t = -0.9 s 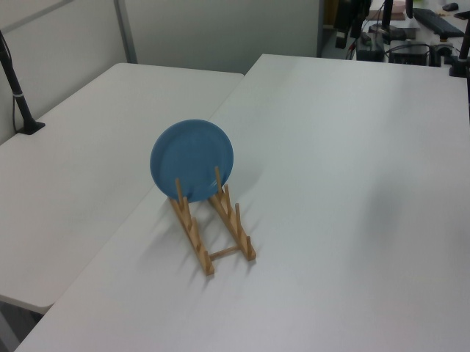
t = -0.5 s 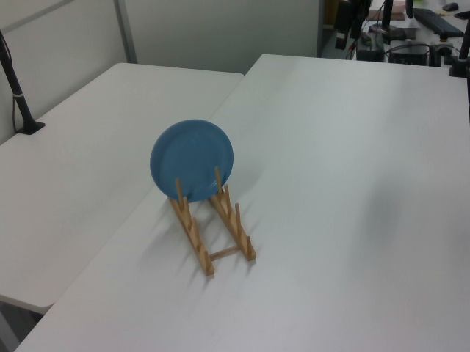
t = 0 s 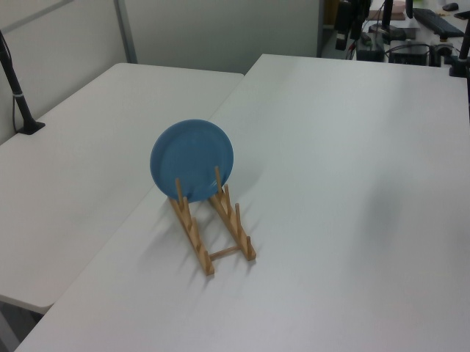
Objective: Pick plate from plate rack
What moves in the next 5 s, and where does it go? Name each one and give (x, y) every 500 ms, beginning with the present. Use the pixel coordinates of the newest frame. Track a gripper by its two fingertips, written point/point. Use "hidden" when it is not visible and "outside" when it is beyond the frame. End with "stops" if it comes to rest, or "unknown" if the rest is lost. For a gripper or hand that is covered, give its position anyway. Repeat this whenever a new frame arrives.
blue plate: (192, 161) (192, 161) (192, 161) (192, 161) (192, 161) (192, 161) (192, 161) (186, 154) (181, 116) (242, 92) (318, 87)
gripper: (354, 40)/(340, 49) (348, 45)/(345, 57) (345, 43)/(350, 55) (293, 40)/(287, 54) (253, 80)/(237, 99) (236, 108)/(218, 128) (226, 120)/(211, 136) (216, 130)/(214, 132) (211, 100)/(210, 102) (261, 63)/(260, 64) (339, 57)/(339, 58)

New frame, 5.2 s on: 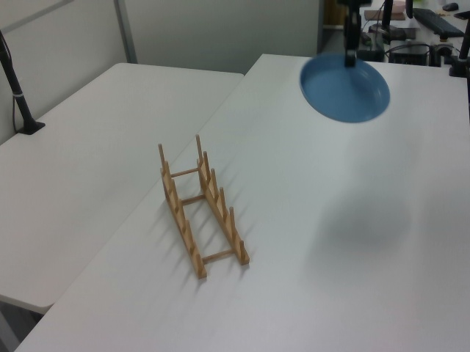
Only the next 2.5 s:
blue plate: (344, 88) (340, 149) (345, 169) (344, 173) stops
gripper: (350, 69)/(350, 69) (346, 130)/(346, 130) (350, 152)/(350, 152) (340, 138)/(338, 141) (352, 49)/(341, 51) (379, 33)/(362, 39)

